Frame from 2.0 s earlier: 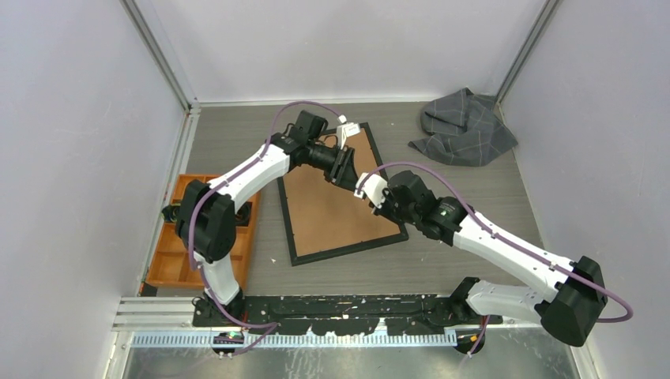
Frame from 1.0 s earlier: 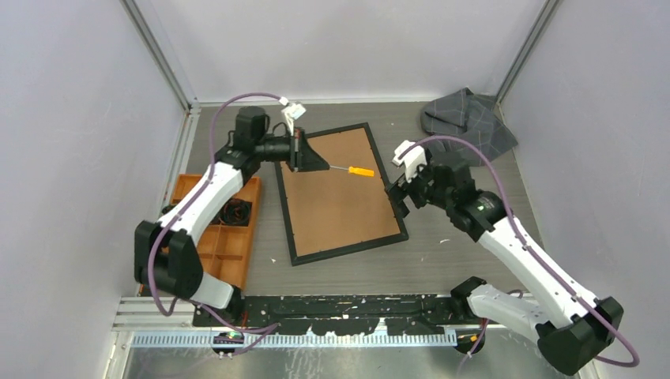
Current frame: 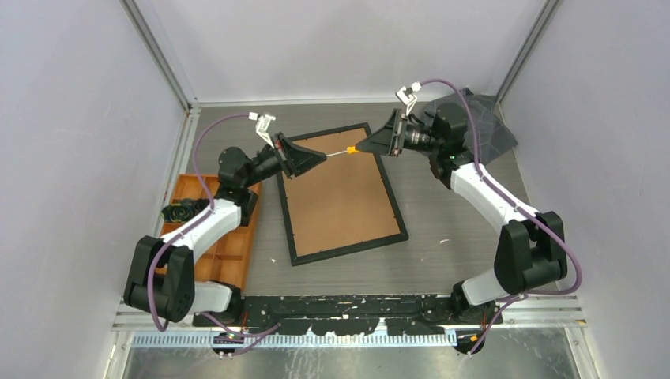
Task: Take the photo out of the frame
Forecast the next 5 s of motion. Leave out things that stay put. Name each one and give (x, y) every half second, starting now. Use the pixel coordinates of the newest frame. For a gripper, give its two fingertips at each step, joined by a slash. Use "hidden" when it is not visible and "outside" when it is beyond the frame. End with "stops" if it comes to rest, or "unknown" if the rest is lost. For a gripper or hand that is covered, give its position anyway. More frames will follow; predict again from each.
orange-handled screwdriver: (350, 151) (352, 155) (353, 158) (354, 160) (355, 162) (356, 163) (356, 165) (354, 170) (350, 177) (332, 200) (323, 213)
robot's left gripper: (324, 154)/(324, 155) (331, 161)/(331, 161) (333, 166)/(333, 166) (334, 168)/(334, 169) (334, 168)/(334, 168) (334, 169)/(334, 169) (334, 171)/(334, 171) (330, 170)/(333, 172) (289, 140)/(307, 149) (275, 181)/(292, 206) (280, 213)/(289, 243)
robot's right gripper: (356, 147)/(359, 148) (347, 155)/(348, 158) (350, 158)/(350, 160) (355, 155)/(356, 157) (350, 158)/(350, 160) (350, 160)/(350, 161) (350, 165)/(351, 165) (350, 168)/(350, 169) (352, 173)/(354, 174) (328, 201)/(331, 202) (320, 211)/(323, 212)

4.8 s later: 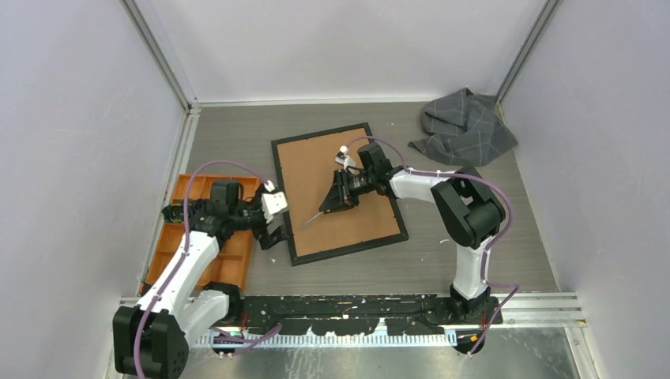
robot's left gripper: (279, 207)/(289, 236) (285, 218)/(291, 248) (290, 219)/(294, 249) (288, 217)/(294, 240) (290, 219)/(297, 241) (291, 219)/(298, 241) (291, 219)/(299, 241) (290, 219)/(299, 241) (290, 219)/(298, 240) (290, 220)/(298, 239) (291, 219)/(299, 232)

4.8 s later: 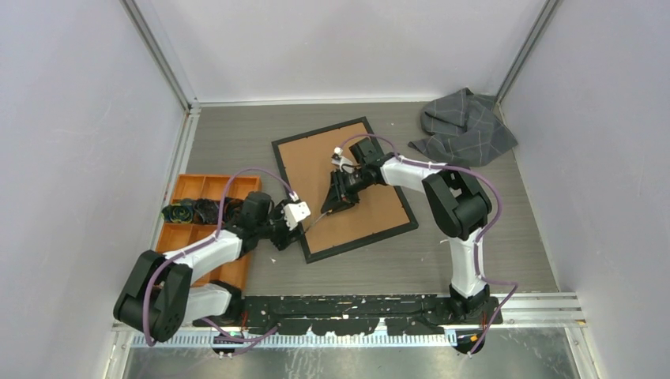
black picture frame with brown backing: (341, 187) (345, 191) (349, 192) (355, 190) (359, 188) (359, 188) (360, 188) (361, 187) stops
orange-handled screwdriver: (323, 216) (327, 220) (336, 220) (351, 212) (363, 207) (361, 209) (358, 212) (358, 212) (359, 210) (360, 207) (363, 194)
robot's left gripper: (291, 221)/(299, 237) (290, 217)/(298, 229) (295, 219)/(302, 232) (309, 223)/(312, 242) (315, 214)/(318, 233) (317, 213)/(319, 236) (323, 223)/(321, 236) (328, 227)/(326, 237) (334, 227)/(332, 236) (334, 227)/(332, 236) (322, 199)/(324, 219)
robot's right gripper: (323, 214)/(326, 215) (324, 220)/(328, 220) (337, 221)/(341, 223) (339, 219)/(343, 221) (363, 202)/(366, 205) (350, 216)/(353, 218) (349, 216)/(352, 218) (357, 208)/(361, 211) (355, 211)/(358, 213) (354, 206)/(357, 208) (359, 190)/(362, 191)

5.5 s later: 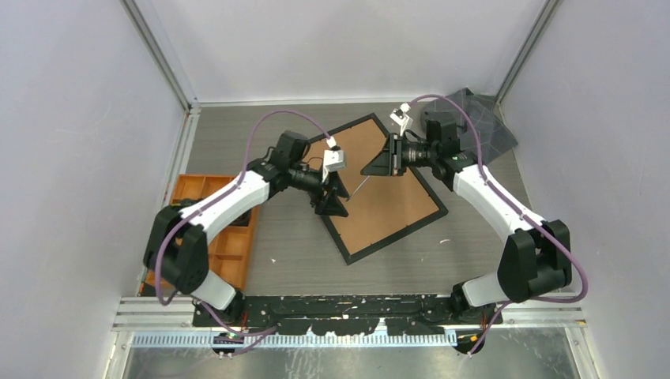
orange-handled screwdriver: (367, 177) (365, 186) (364, 188) (360, 191) (360, 195) (359, 199) (359, 201) (361, 203) (365, 206) (363, 213) (362, 214)
robot's left gripper: (348, 196)/(348, 213) (356, 209)/(355, 213) (353, 208)/(353, 209) (347, 208)/(347, 209) (348, 215)/(348, 216) (347, 219)/(347, 219) (349, 221)/(349, 222) (345, 211)/(347, 219) (313, 182)/(321, 207) (310, 193)/(319, 220) (316, 204)/(322, 231)
robot's right gripper: (363, 172)/(365, 172) (358, 182)/(360, 182) (358, 185)/(362, 184) (358, 195)/(362, 195) (354, 202)/(358, 201) (355, 201)/(360, 199) (355, 204)/(358, 203) (357, 206)/(359, 205) (364, 201)/(367, 200) (363, 213)/(366, 213) (365, 205)/(367, 206)

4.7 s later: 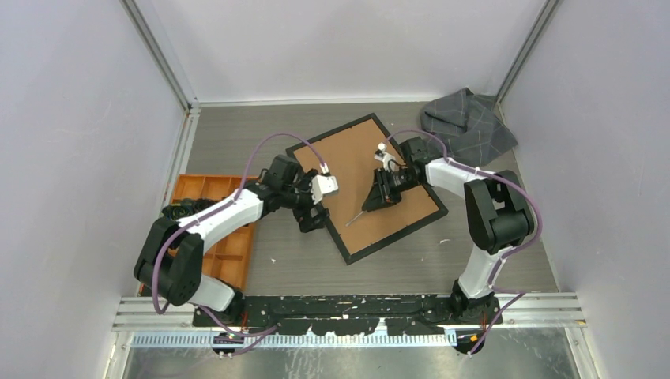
black picture frame with brown backing: (365, 185) (365, 185) (365, 185) (365, 185) (366, 185) (367, 185) (371, 182) (376, 179) stops
orange-handled screwdriver: (363, 211) (361, 217) (359, 221) (358, 219) (357, 217) (362, 212) (372, 204) (381, 205) stops
robot's left gripper: (316, 198)/(324, 225) (319, 201)/(325, 229) (322, 205)/(329, 233) (324, 202)/(328, 231) (329, 204)/(328, 231) (332, 212)/(330, 230) (344, 211)/(343, 230) (350, 208)/(351, 228) stops
robot's right gripper: (364, 209)/(367, 209) (363, 207)/(365, 208) (359, 220)/(362, 221) (359, 216)/(362, 217) (358, 216)/(360, 217) (357, 212)/(359, 213) (369, 204)/(372, 205) (379, 204)/(381, 205) (382, 203)/(384, 203) (379, 207)/(380, 207) (378, 207)/(379, 207)

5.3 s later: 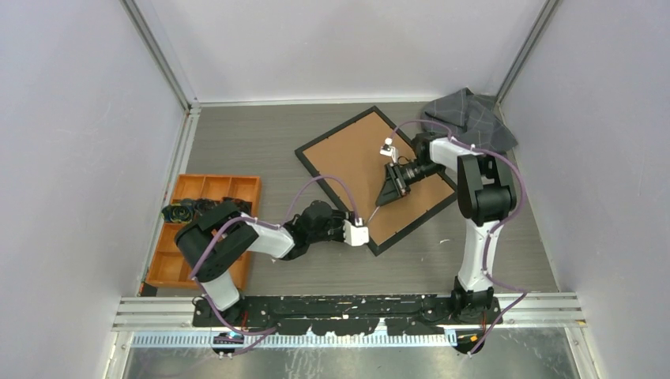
orange-handled screwdriver: (381, 204) (383, 206) (378, 205) (377, 205) (381, 207) (378, 191) (369, 165) (364, 165) (368, 172) stops
robot's left gripper: (352, 214)/(353, 225) (355, 213)/(356, 223) (355, 213)/(356, 223) (356, 213)/(356, 222) (355, 213)/(356, 222) (329, 188)/(338, 209) (324, 174)/(334, 196) (333, 180)/(340, 201) (336, 188)/(342, 209) stops
robot's right gripper: (376, 205)/(377, 206) (381, 208)/(382, 207) (373, 209)/(375, 207) (369, 211)/(372, 208) (370, 210)/(373, 208) (380, 186)/(383, 186) (364, 161)/(368, 161) (361, 165)/(363, 166) (365, 172)/(367, 173) stops

